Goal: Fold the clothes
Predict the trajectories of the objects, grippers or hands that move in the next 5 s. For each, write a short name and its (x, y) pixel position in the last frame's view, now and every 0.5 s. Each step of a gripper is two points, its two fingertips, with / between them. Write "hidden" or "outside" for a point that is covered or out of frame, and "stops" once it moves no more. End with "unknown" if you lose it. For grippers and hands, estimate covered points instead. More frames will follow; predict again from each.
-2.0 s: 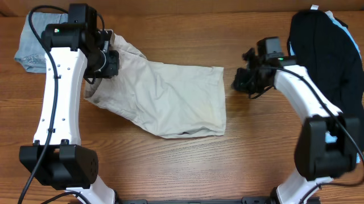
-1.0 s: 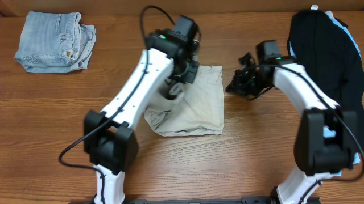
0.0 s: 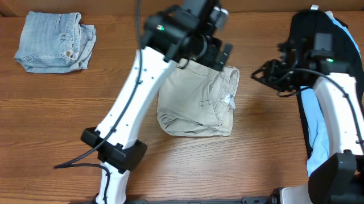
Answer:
beige shorts: (197, 98) (197, 98) (197, 98) (199, 99) (200, 100) (201, 100) (196, 99) (186, 95) (175, 92) (164, 88) (153, 84)
robot's left gripper: (193, 46)/(223, 57) (140, 33)/(172, 35) (147, 47)/(176, 49) (158, 67)/(185, 71) (159, 72)/(186, 77) (171, 79)/(195, 90) (180, 96)/(202, 109) (180, 107)/(200, 122) (156, 102)/(176, 117) (148, 78)/(171, 91) (172, 88)/(194, 98)
robot's right gripper: (248, 76)/(257, 80) (192, 82)/(207, 80) (208, 96)/(223, 97) (207, 98)/(224, 100) (219, 74)/(244, 79) (248, 65)/(275, 74) (257, 67)/(284, 77) (257, 67)/(284, 76) stops

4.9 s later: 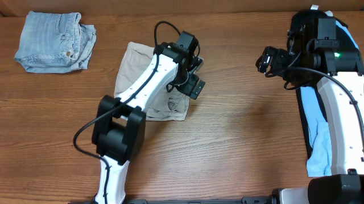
beige shorts: (154, 84) (151, 84) (148, 84) (136, 79) (120, 59) (118, 30) (91, 22) (57, 20) (23, 17) (28, 22) (42, 29)
robot's left gripper: (174, 83)/(196, 94) (163, 94)/(186, 104) (163, 97)/(181, 106) (162, 95)/(162, 96) (131, 64)/(132, 64) (114, 16)/(115, 16) outside outside outside outside (60, 20)/(63, 18)

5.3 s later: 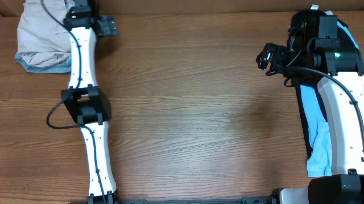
robot's left gripper: (91, 33)/(114, 28) (80, 5)/(108, 4) outside (49, 29)/(73, 23) (45, 28)/(71, 21) outside outside outside stops
robot's right gripper: (258, 60)/(285, 69) (258, 60)/(285, 69) (258, 68)/(285, 78) (257, 69)/(284, 78) (271, 54)/(303, 63) (329, 40)/outside (339, 53)/outside (298, 44)/(338, 48) (264, 106)/(294, 105) (259, 115)/(287, 114) (259, 115)/(287, 114)

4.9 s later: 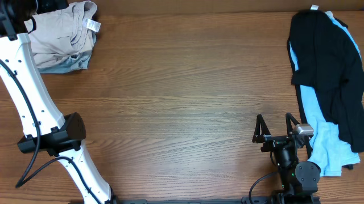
robot's left gripper: outside outside (64, 44)/(95, 36) (86, 81)/(120, 80) (95, 106)/(126, 107) (95, 121)/(125, 119) stops

